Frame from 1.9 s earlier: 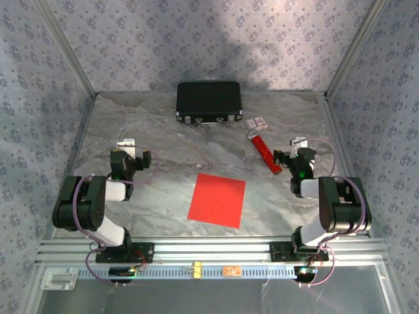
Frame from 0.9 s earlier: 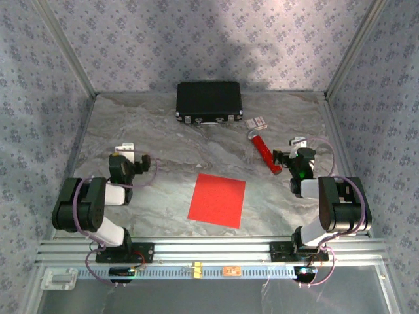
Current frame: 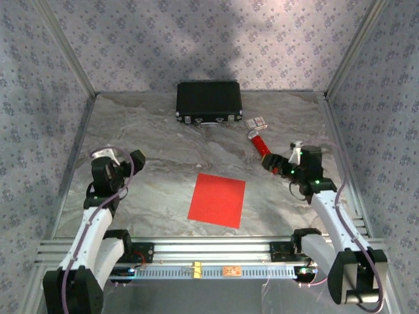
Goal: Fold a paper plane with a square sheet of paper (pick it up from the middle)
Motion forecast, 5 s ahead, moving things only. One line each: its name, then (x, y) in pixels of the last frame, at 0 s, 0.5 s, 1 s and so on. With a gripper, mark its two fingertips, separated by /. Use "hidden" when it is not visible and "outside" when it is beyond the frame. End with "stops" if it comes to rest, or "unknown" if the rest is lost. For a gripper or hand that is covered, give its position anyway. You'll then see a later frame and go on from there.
red square paper sheet: (217, 200) (217, 200) (212, 197) (198, 190) stops
robot's left gripper: (121, 163)/(139, 153) (129, 168)/(145, 155) (131, 178)/(142, 163) (139, 173)/(152, 160) (160, 178)/(178, 170) (178, 184)/(200, 181) (177, 186)/(199, 182) (184, 185)/(207, 182) (184, 188)/(207, 187) (186, 186)/(209, 186) (187, 188)/(210, 188)
robot's right gripper: (264, 159)/(280, 166) (227, 193)/(240, 195) (222, 192)/(235, 195) (208, 184)/(219, 184) (215, 171)/(227, 172) (236, 168)/(252, 172) (239, 170)/(255, 174) (240, 170)/(257, 174) (240, 172)/(257, 176) stops

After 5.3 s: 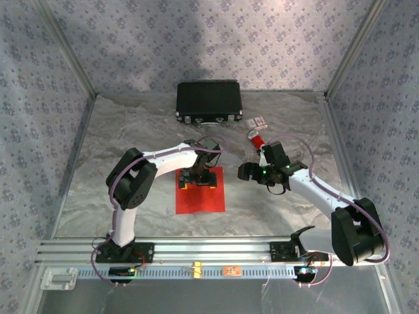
red square paper sheet: (200, 190) (201, 187) (202, 183) (212, 175) (223, 167) (222, 178) (225, 180) (221, 180) (216, 181) stops
robot's left gripper: (187, 189)/(209, 188) (189, 188)/(206, 188) (196, 178)/(207, 178) (204, 171)/(212, 168) (217, 166)/(221, 163) (215, 177)/(220, 173) (217, 180)/(223, 176) (209, 180)/(220, 176) (202, 180)/(211, 177) stops
robot's right gripper: (240, 174)/(257, 178) (241, 173)/(257, 177) (251, 166)/(268, 170) (255, 162)/(270, 169) (246, 160)/(257, 168) (237, 163)/(247, 169) (235, 166)/(246, 171) (234, 167)/(245, 171) (233, 168)/(243, 172) (230, 172)/(241, 176) (230, 172)/(241, 176)

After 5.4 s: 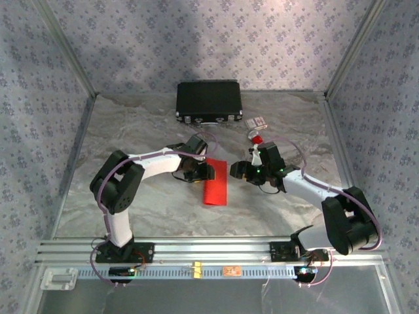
red square paper sheet: (215, 182) (215, 182) (215, 182) (215, 182) (215, 182) (215, 182) (216, 182) (221, 182) stops
robot's left gripper: (201, 180)/(211, 179) (201, 180)/(211, 179) (201, 181)/(212, 179) (201, 181)/(212, 180) (201, 181)/(212, 180) (201, 181)/(212, 180) (201, 182)/(212, 181) (202, 174)/(214, 171) (214, 167)/(218, 165) (213, 170)/(216, 168) (214, 171)/(217, 169)
robot's right gripper: (230, 172)/(241, 176) (230, 171)/(241, 175) (230, 171)/(241, 175) (231, 172)/(240, 176) (231, 175)/(237, 178) (223, 178)/(223, 178) (222, 180)/(222, 180) (227, 179)/(227, 179) stops

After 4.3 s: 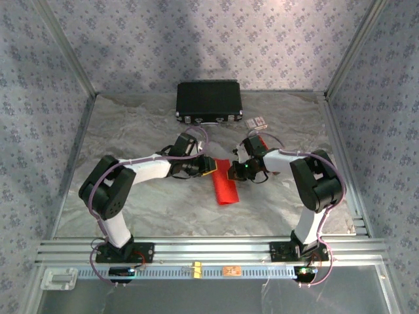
robot's left gripper: (213, 170)/(216, 168) (214, 171)/(217, 169) (215, 172)/(218, 170) (217, 173)/(220, 171) (222, 172)/(222, 172) (216, 180)/(216, 180) (213, 179)/(213, 179) (216, 170)/(216, 170) (213, 173)/(213, 173) (215, 167)/(215, 167) (216, 164)/(216, 164)

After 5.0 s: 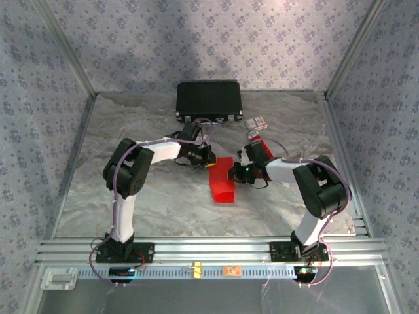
robot's left gripper: (216, 164)/(216, 163) (214, 162)/(214, 162) (214, 159)/(214, 159) (208, 149)/(208, 149) (213, 165)/(213, 165) (217, 177)/(218, 177) (214, 186)/(214, 185) (214, 181)/(215, 181) (216, 191)/(216, 191) (213, 192)/(214, 192) (217, 191)/(218, 190)

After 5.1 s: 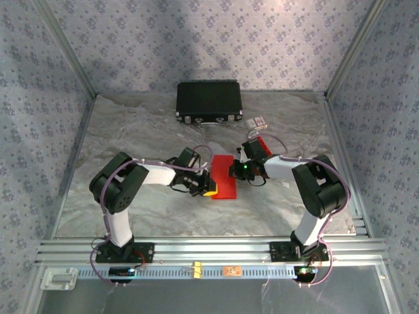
robot's left gripper: (216, 193)/(217, 192) (212, 199)/(213, 198) (209, 198)/(210, 198) (217, 185)/(219, 185) (214, 196)/(216, 196) (208, 195)/(209, 195) (215, 173)/(217, 173) (212, 186)/(213, 185) (217, 170)/(219, 169) (216, 172)/(217, 172) (216, 161)/(218, 160)

